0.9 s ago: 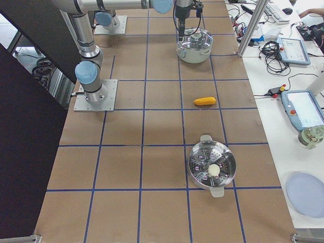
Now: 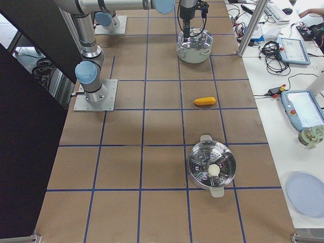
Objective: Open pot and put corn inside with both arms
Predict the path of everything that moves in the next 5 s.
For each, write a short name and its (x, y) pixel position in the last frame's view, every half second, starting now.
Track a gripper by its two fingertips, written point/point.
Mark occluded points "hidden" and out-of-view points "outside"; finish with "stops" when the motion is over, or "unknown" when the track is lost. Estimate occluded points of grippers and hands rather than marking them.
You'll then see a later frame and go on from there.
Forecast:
yellow corn cob: (205, 101) (205, 101) (205, 101) (205, 102) (206, 103) (206, 95) (206, 87) (206, 79) (206, 72) (204, 60) (201, 46)
glass pot lid: (195, 38) (195, 38) (195, 38) (195, 38) (195, 38) (195, 37) (195, 35) (194, 30) (194, 25) stops
left gripper: (186, 42)/(186, 38) (197, 65)/(197, 61) (201, 91)/(201, 85) (203, 108)/(203, 102) (203, 107)/(203, 103) (203, 100)/(203, 95) (202, 91)/(203, 87) (202, 84)/(202, 80) (202, 77)/(202, 73) (200, 65)/(200, 61) (197, 51)/(198, 47)
right gripper: outside outside outside (199, 25)/(199, 21) (200, 31)/(199, 27) (199, 33)/(199, 30) (199, 32)/(198, 29) (199, 26)/(198, 23) (199, 21)/(198, 18) (198, 20)/(197, 17) (196, 21)/(196, 18)

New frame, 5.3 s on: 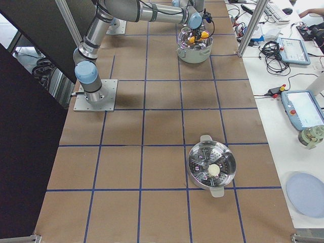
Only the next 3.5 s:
yellow corn cob: (199, 37) (198, 41) (196, 44) stops
left gripper: (196, 42)/(196, 38) (196, 44)/(196, 41) (196, 47)/(196, 44) (191, 46)/(191, 43) (183, 42)/(184, 39) (175, 39)/(176, 35) (174, 39)/(174, 35) (173, 39)/(173, 35)

